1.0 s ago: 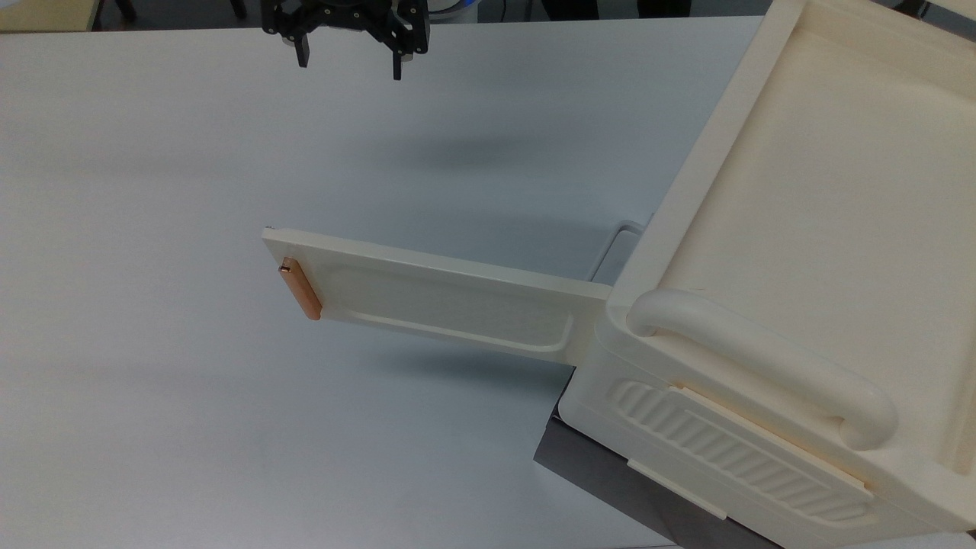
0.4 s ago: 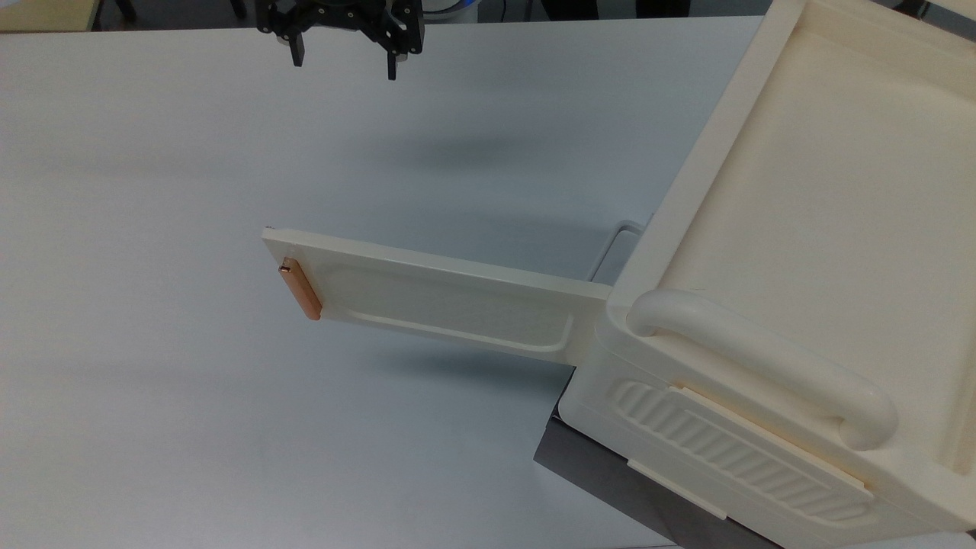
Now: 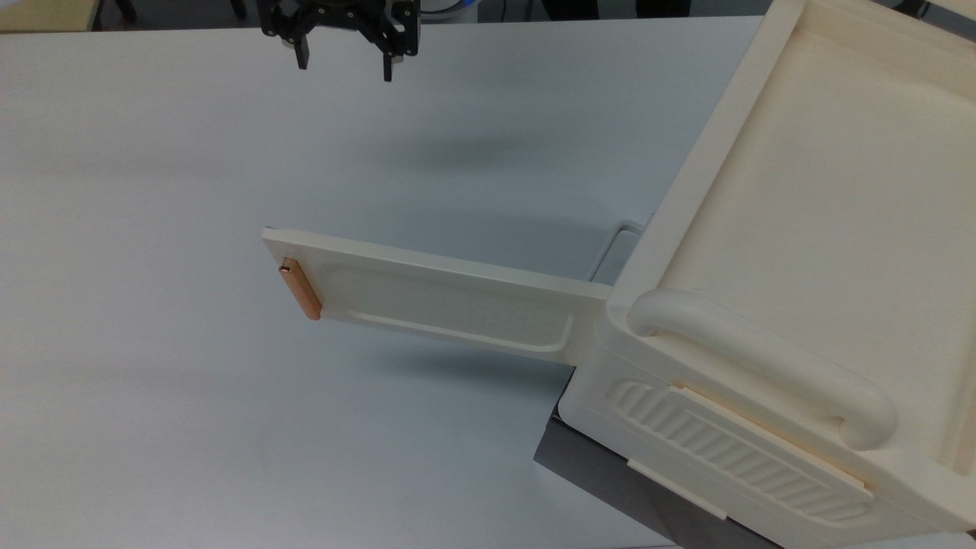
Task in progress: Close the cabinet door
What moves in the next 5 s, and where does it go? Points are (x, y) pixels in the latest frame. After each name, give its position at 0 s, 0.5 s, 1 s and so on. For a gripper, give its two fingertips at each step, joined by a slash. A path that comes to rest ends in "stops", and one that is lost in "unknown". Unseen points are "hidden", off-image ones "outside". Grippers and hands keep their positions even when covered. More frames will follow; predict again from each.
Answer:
cream cabinet door with copper handle: (439, 297) (439, 297) (439, 297) (439, 297) (439, 297) (439, 297) (450, 282) (469, 249) (546, 217) (635, 198) (673, 203)
gripper: (309, 67)/(386, 78) (345, 79)/(351, 79) (341, 113)/(342, 114) (300, 168)/(301, 168) (244, 208)/(245, 208) (233, 247)/(234, 247) (263, 253)/(264, 253) (310, 224)/(311, 224) (453, 159)/(454, 159) (622, 75)/(623, 75) (634, 92)/(635, 92)

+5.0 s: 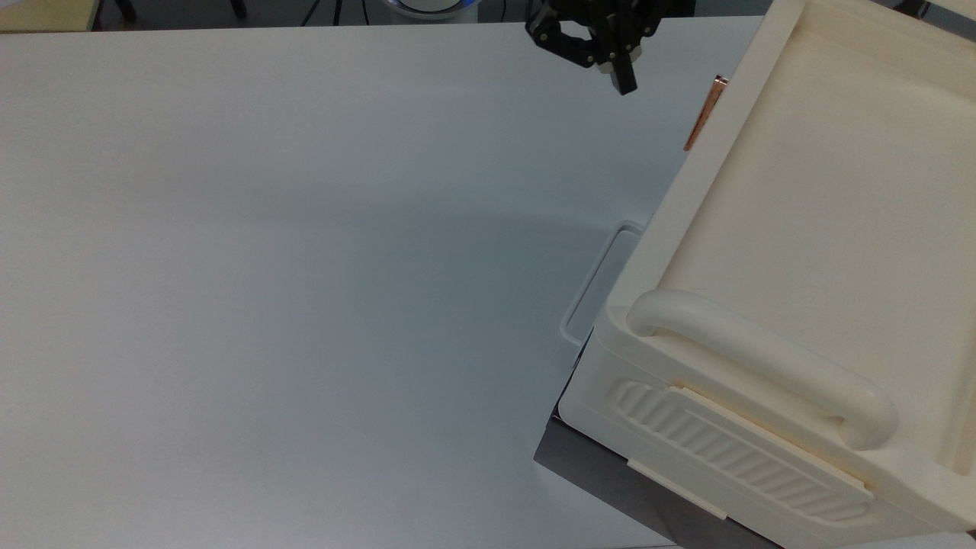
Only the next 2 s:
gripper: (628, 91)/(629, 91) (660, 124)/(661, 124) (477, 136)/(478, 136) (361, 114)/(366, 115) (316, 67)/(378, 82)

